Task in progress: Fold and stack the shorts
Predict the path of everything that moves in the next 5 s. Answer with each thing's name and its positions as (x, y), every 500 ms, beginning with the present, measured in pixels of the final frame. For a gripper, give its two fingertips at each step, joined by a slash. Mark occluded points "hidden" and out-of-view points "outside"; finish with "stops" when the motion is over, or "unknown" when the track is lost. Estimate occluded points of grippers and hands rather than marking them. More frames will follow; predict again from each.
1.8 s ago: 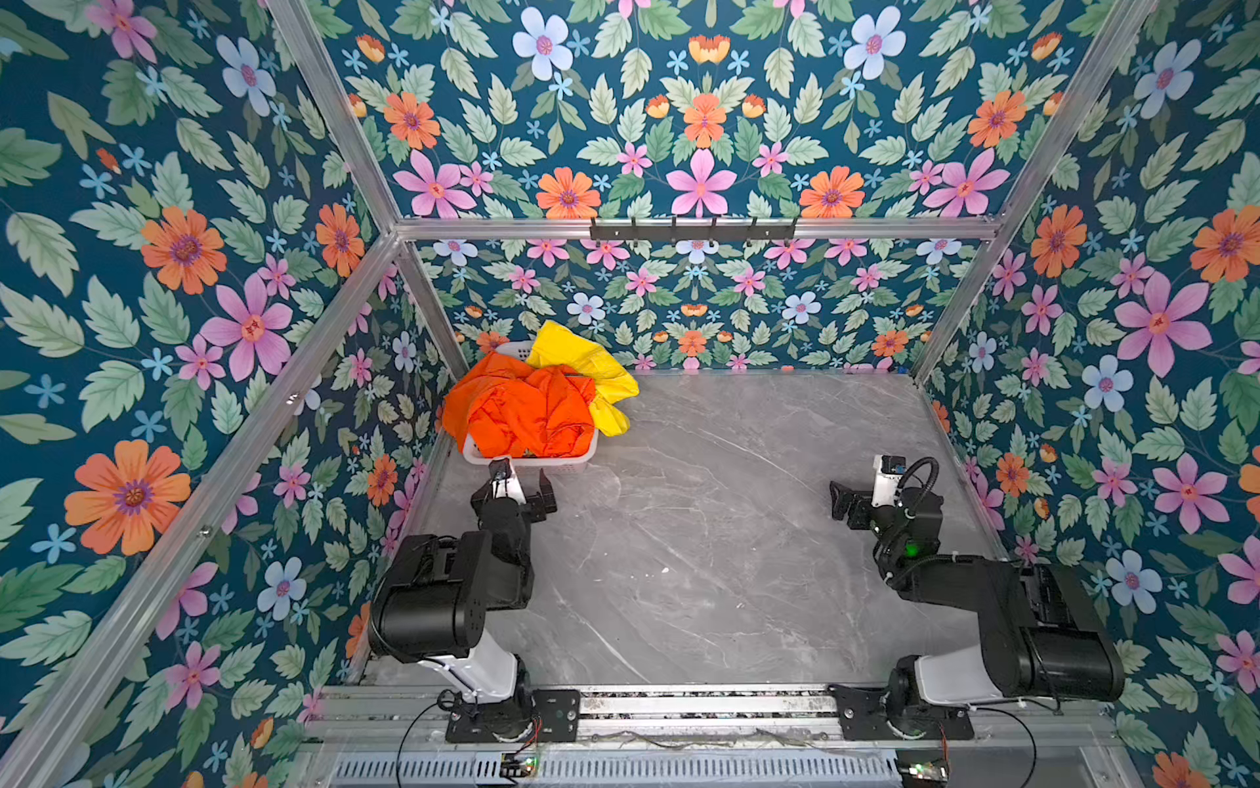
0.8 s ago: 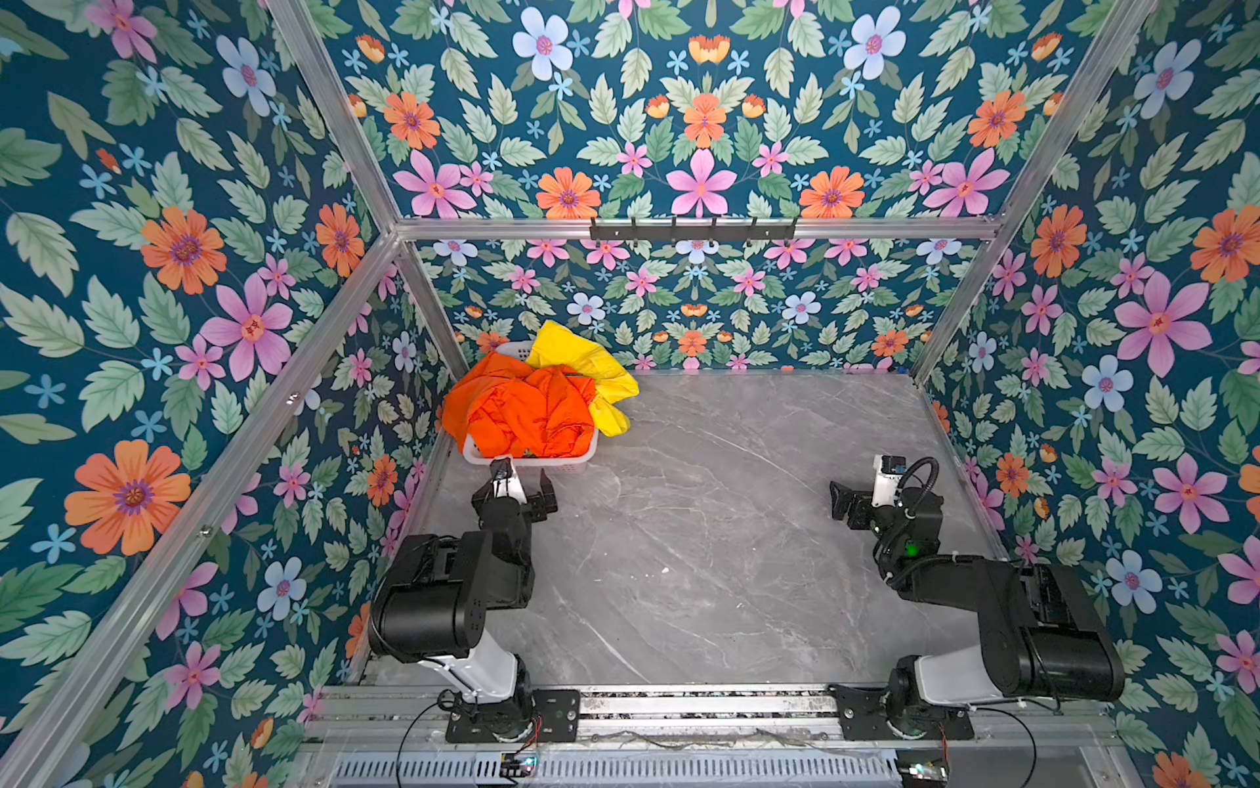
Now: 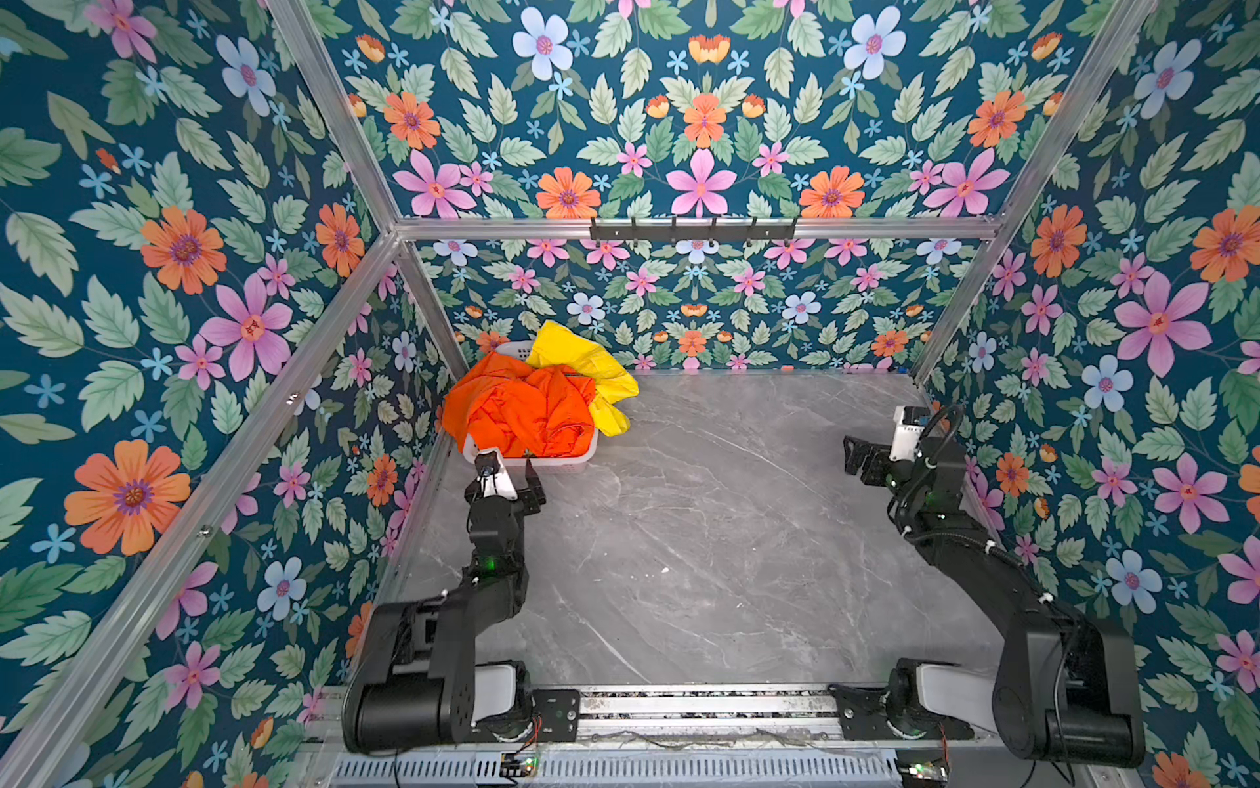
orange shorts: (520, 410) (520, 410) (522, 412) (557, 407) (593, 403) (628, 398) (673, 452) (709, 494) (709, 494) (710, 494) (740, 496)
robot's left gripper: (483, 472)/(524, 462) (482, 424)/(523, 414) (539, 396)/(573, 387) (562, 409)/(581, 403) (571, 354)/(573, 354) (690, 320)/(692, 320) (763, 383)/(785, 398) (643, 388)/(683, 393) (562, 445)/(604, 434) (547, 450)/(587, 436) (593, 432)/(630, 427)
robot's right gripper: (847, 438)/(892, 444) (773, 452)/(812, 452) (727, 455)/(761, 452) (716, 451)/(748, 450) (718, 443)/(750, 442) (736, 430)/(770, 427) (806, 450)/(845, 463) (775, 468)/(814, 474) (643, 469)/(680, 459) (629, 456)/(641, 454) (749, 443)/(750, 443)

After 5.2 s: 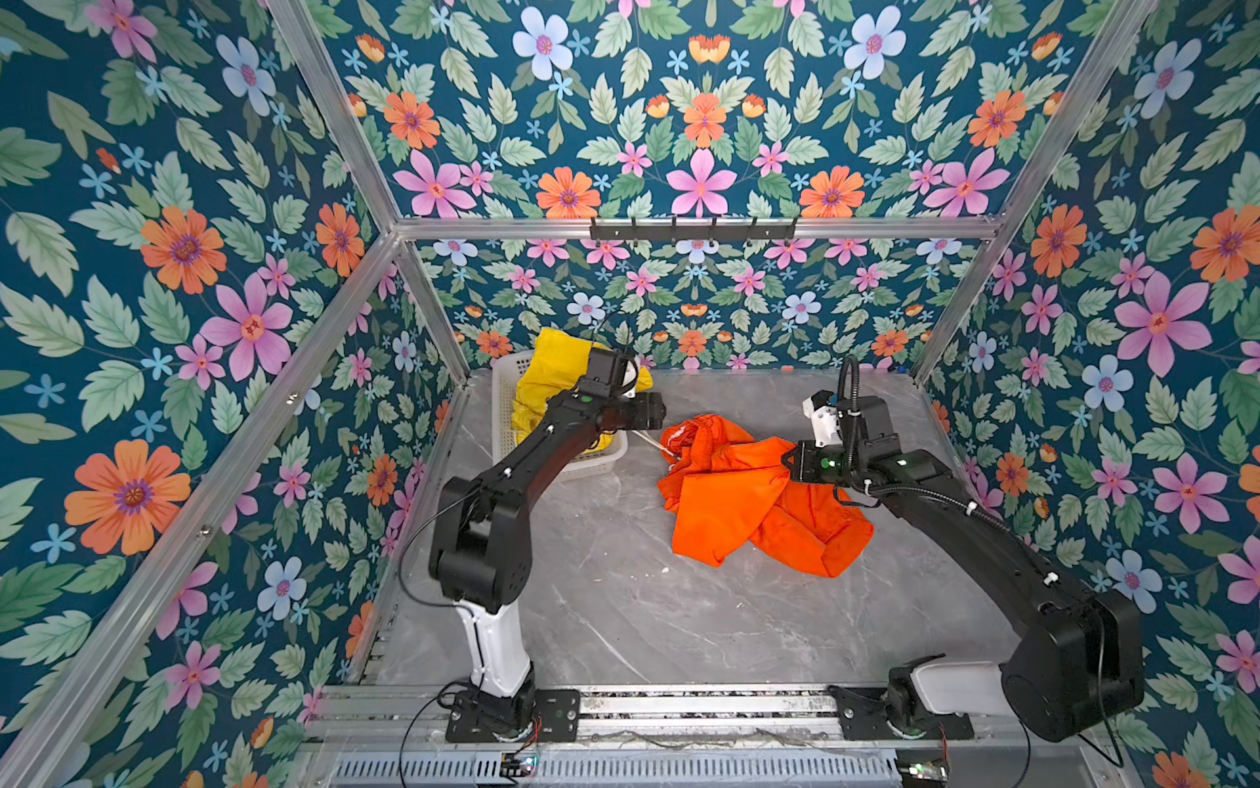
white plastic basket: (557, 418) (533, 416) (514, 414) stops
robot's left gripper: (629, 412)/(664, 410) (627, 437)/(662, 437) (617, 436)/(652, 434) (612, 413)/(648, 410) (582, 437)/(618, 428) (576, 441)/(611, 431) (576, 443)/(613, 434) (580, 455)/(616, 447) (557, 459)/(594, 447) stops
robot's right gripper: (783, 459)/(784, 459) (813, 467)/(814, 467) (821, 458)/(844, 465) (719, 470)/(744, 460) (653, 494)/(679, 478) (654, 518)/(676, 501) (689, 501)/(690, 500) (727, 468)/(731, 466) (673, 520)/(697, 497) (684, 523)/(703, 492) (687, 482)/(688, 480)

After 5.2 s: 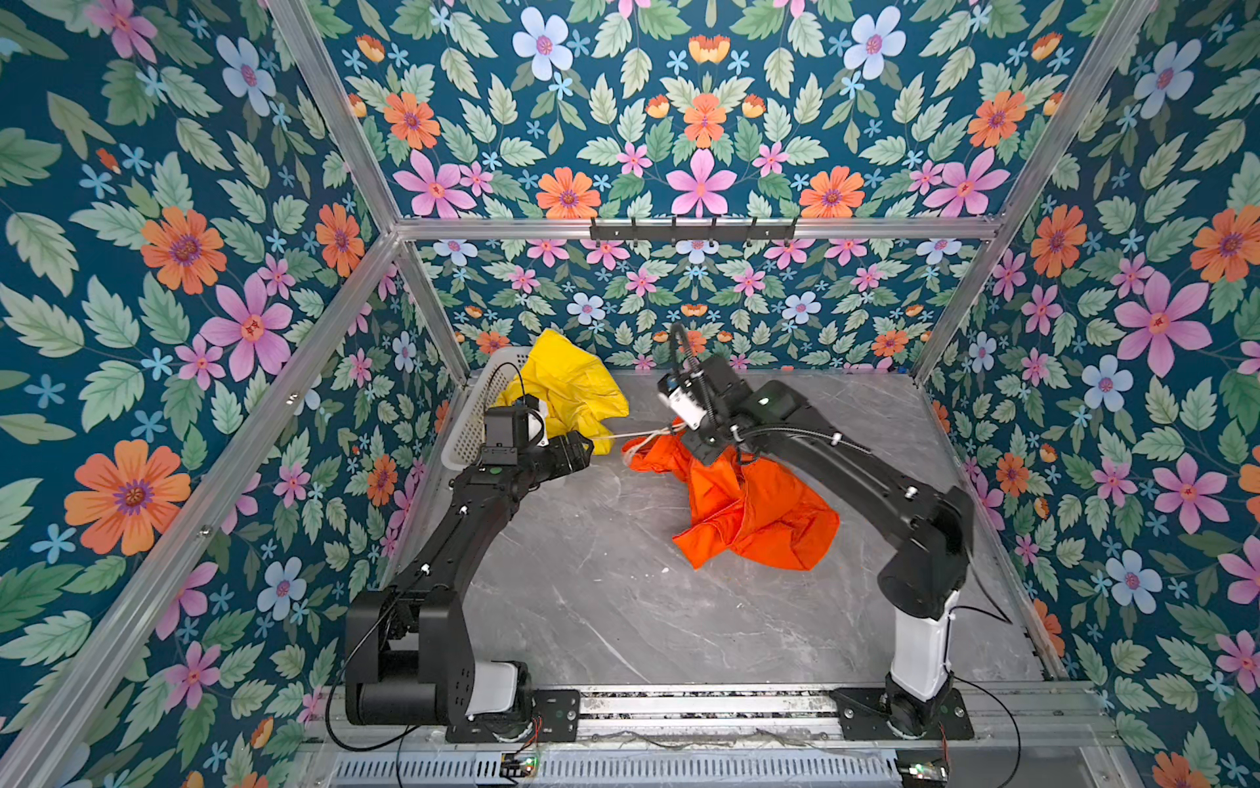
orange shorts: (744, 502) (748, 489) (742, 441) (737, 393) (735, 375) (736, 377) (736, 378) (742, 378) (767, 385) (762, 413) (732, 442)
robot's left gripper: (556, 457)/(591, 444) (583, 456)/(615, 447) (565, 455)/(599, 446) (598, 451)/(628, 453) (646, 483)/(675, 497) (660, 499)/(689, 523) (680, 500)/(707, 524) (688, 492)/(713, 509) (674, 472)/(675, 472) (555, 400)/(557, 401) (528, 387)/(530, 388)
robot's right gripper: (697, 435)/(699, 432) (745, 383)/(748, 382) (749, 356)/(752, 355) (744, 276)/(747, 275) (750, 274)/(754, 274) (753, 272)/(756, 272) (753, 271)/(756, 271) (755, 271)/(758, 271) (810, 277)/(813, 278) (852, 324)/(855, 325) (848, 373)/(849, 374)

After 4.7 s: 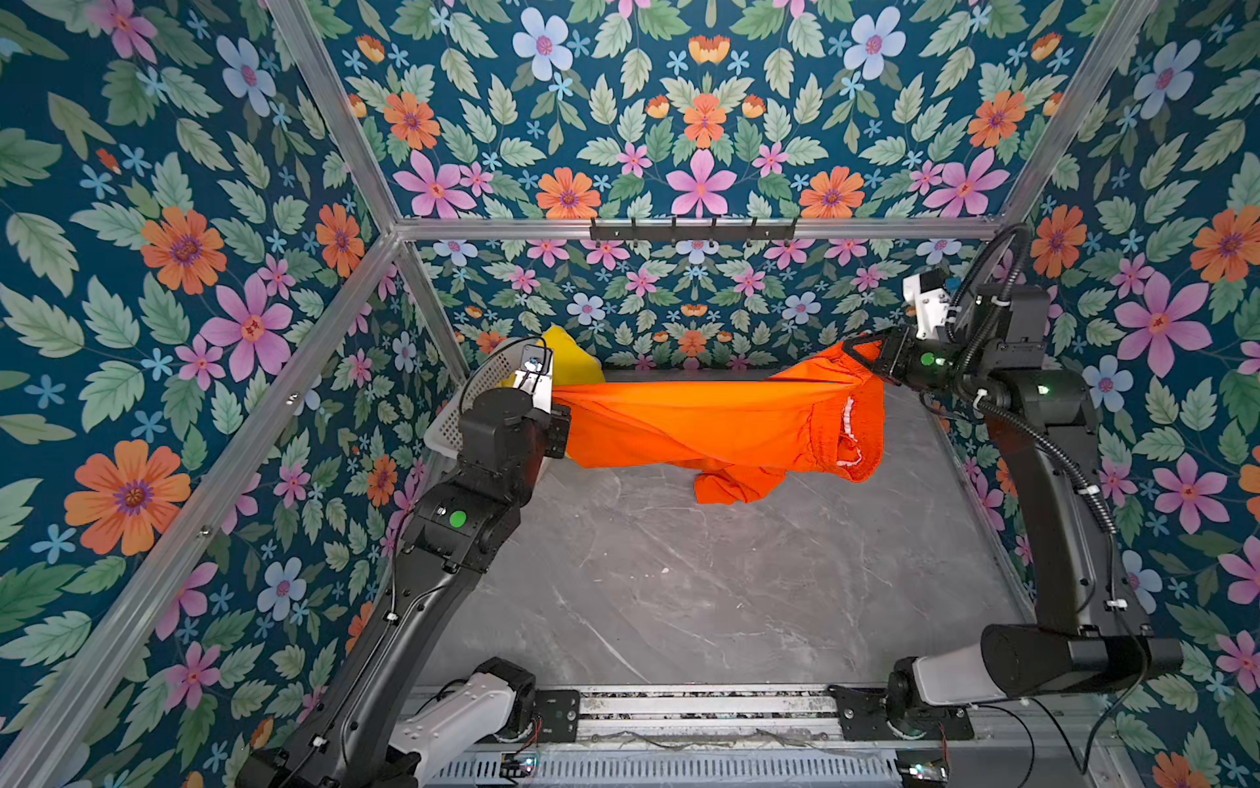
orange shorts: (738, 424) (728, 455) (719, 357) (736, 496) (728, 506) (728, 506) (730, 505) (726, 506) (726, 500) (724, 465) (719, 446)
robot's left gripper: (540, 390)/(542, 391) (545, 383)/(547, 383) (558, 328)/(559, 329) (585, 472)/(586, 473) (594, 482)/(595, 483) (594, 484)/(595, 485) (595, 482)/(597, 483) (596, 480)/(597, 480) (595, 478)/(597, 479) (555, 427)/(556, 427) (530, 400)/(532, 401)
robot's right gripper: (848, 344)/(850, 345) (838, 368)/(840, 369) (824, 290)/(825, 292) (791, 448)/(794, 451) (778, 438)/(796, 452) (772, 480)/(791, 484) (764, 490)/(782, 495) (754, 487)/(767, 492) (754, 492)/(759, 494) (824, 396)/(825, 396) (862, 394)/(862, 393)

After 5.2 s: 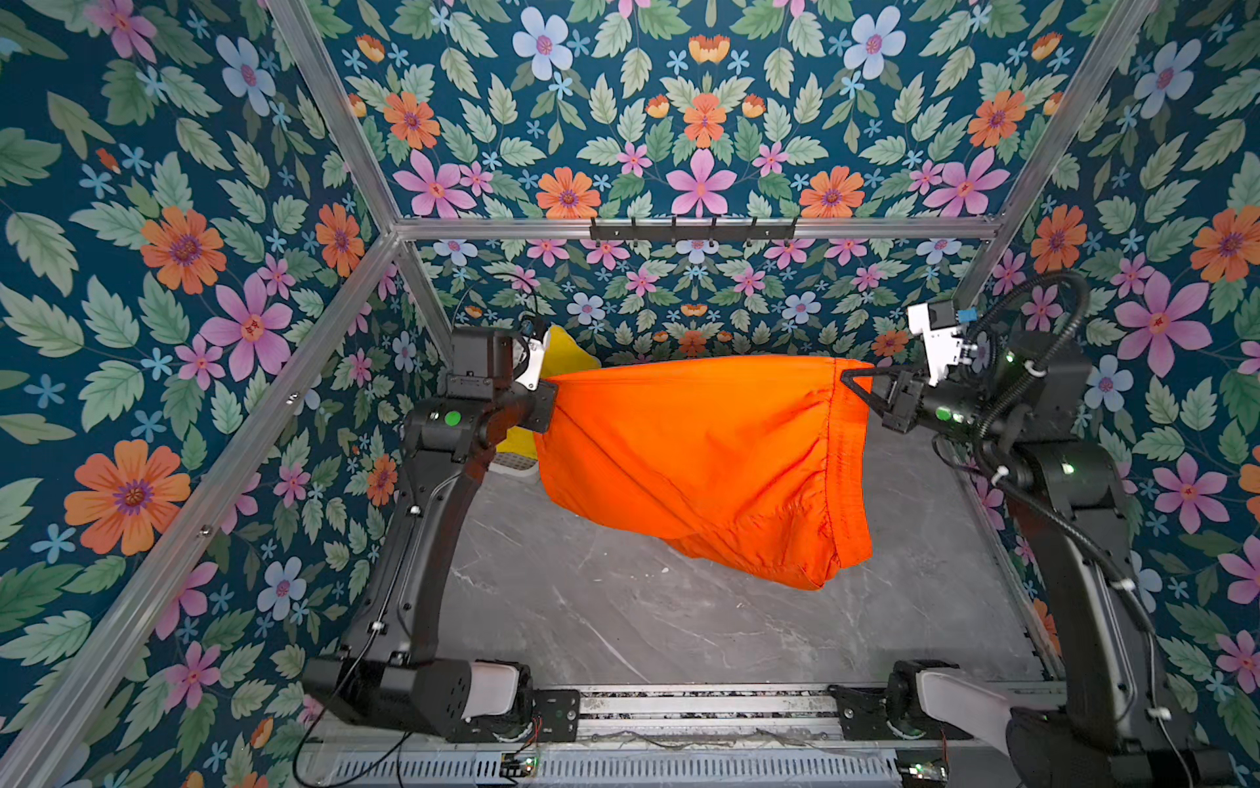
orange shorts: (715, 459) (713, 331) (719, 424) (738, 500) (735, 512) (733, 514) (724, 498) stops
robot's left gripper: (538, 389)/(540, 389) (547, 281)/(548, 282) (572, 436)/(573, 436) (581, 511)/(582, 512) (582, 498)/(604, 518) (634, 459)/(653, 470) (622, 461)/(643, 468) (605, 476)/(626, 480) (602, 485)/(623, 488) stops
robot's right gripper: (846, 370)/(847, 369) (841, 240)/(841, 240) (822, 435)/(823, 435) (812, 534)/(813, 535) (826, 532)/(843, 553) (833, 542)/(856, 566) (816, 484)/(836, 504) (806, 475)/(826, 488) (792, 491)/(811, 504) (788, 489)/(805, 500) (780, 493)/(793, 502)

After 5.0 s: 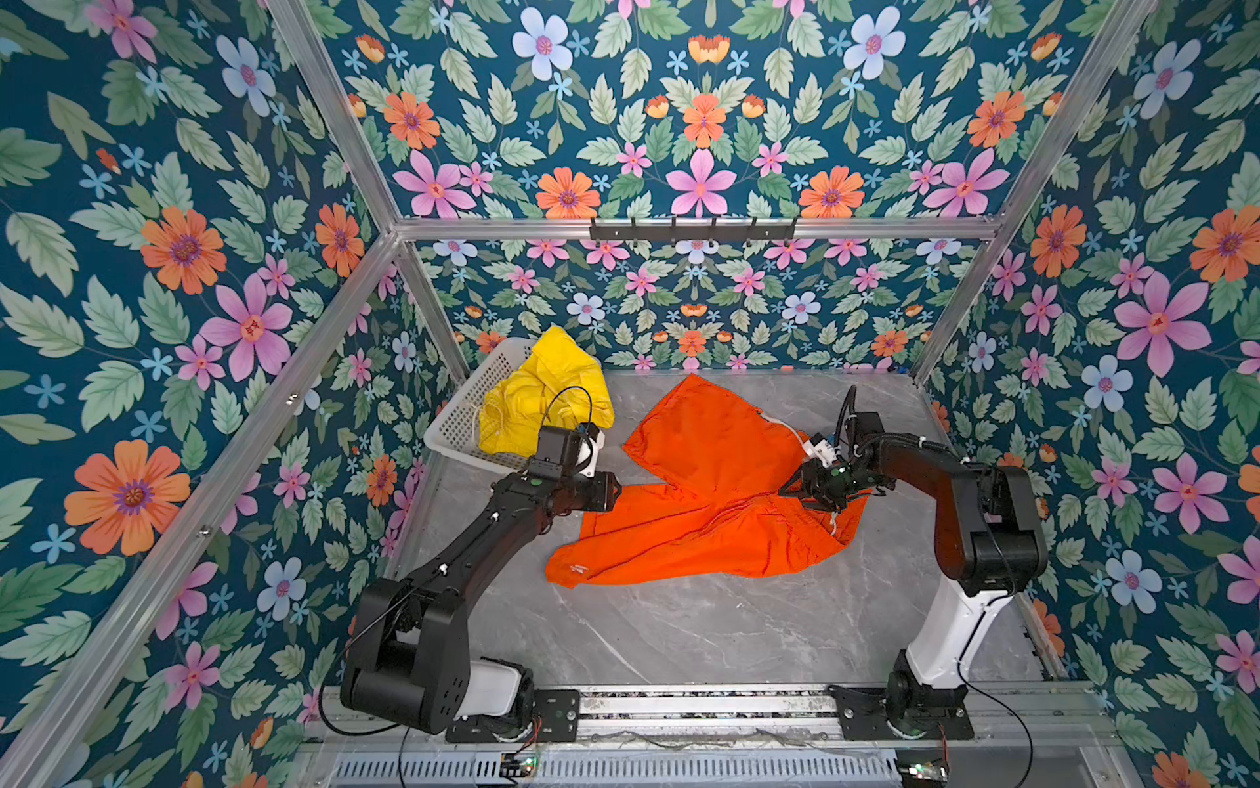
robot's left gripper: (599, 489)/(620, 490) (594, 499)/(616, 497) (572, 559)/(591, 544) (567, 568)/(584, 546) (566, 588)/(584, 561) (562, 576)/(575, 554) (555, 520)/(556, 519) (521, 444)/(522, 443) (583, 371)/(584, 371) (639, 362)/(640, 362) (674, 344)/(675, 344)
robot's right gripper: (780, 493)/(793, 502) (789, 496)/(789, 497) (802, 490)/(803, 490) (802, 486)/(803, 487) (799, 483)/(800, 484) (800, 489)/(801, 489) (811, 477)/(812, 478) (822, 498)/(822, 499) (821, 528)/(821, 529) (829, 548)/(830, 549) (841, 541)/(841, 542)

